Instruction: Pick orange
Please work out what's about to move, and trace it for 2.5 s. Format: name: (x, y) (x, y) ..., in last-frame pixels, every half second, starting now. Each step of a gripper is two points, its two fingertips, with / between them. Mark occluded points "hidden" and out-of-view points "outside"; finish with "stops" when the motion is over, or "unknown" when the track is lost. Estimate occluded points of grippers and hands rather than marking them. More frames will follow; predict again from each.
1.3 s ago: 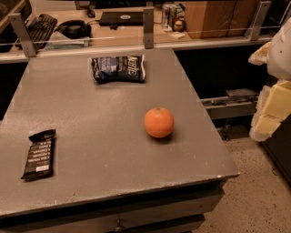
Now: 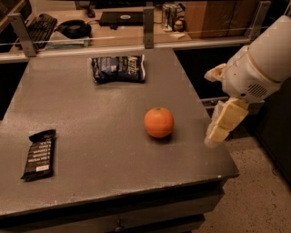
orange: (159, 123) (159, 123) (159, 123) (159, 122) (159, 118) (159, 114)
robot gripper: (209, 144)/(205, 76) (193, 147)/(191, 83) (177, 149)/(177, 89) (164, 148)/(166, 94) (159, 140)/(162, 96) (154, 132)/(157, 98)

